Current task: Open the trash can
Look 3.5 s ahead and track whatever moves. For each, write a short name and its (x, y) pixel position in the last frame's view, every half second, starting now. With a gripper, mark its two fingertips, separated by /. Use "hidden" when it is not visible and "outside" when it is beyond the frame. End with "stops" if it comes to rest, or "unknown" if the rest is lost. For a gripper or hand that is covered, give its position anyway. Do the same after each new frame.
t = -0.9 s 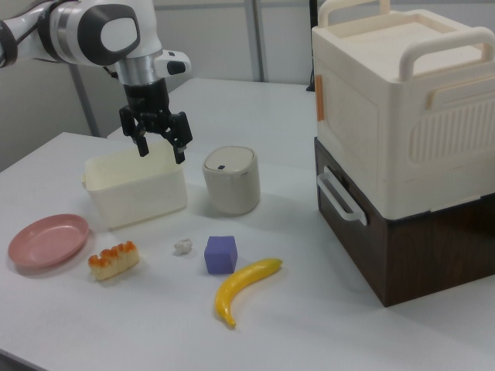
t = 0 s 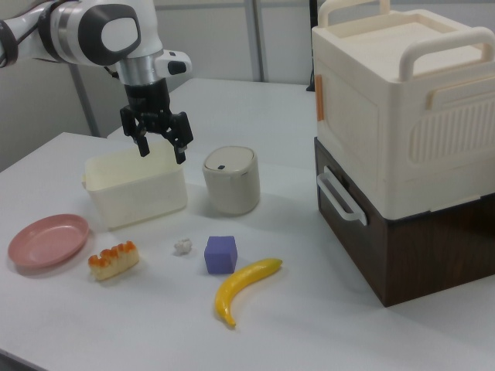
small cream trash can: (232, 180) (232, 180) (232, 180) (232, 180) (232, 180) (232, 180) (232, 174) (232, 168)
gripper: (183, 161)/(150, 156) (184, 160)/(151, 154) (193, 154)/(163, 149) (204, 147)/(201, 147) (215, 158)/(215, 158) (218, 162)/(218, 162) (218, 150)/(217, 150) (194, 153)/(174, 149)

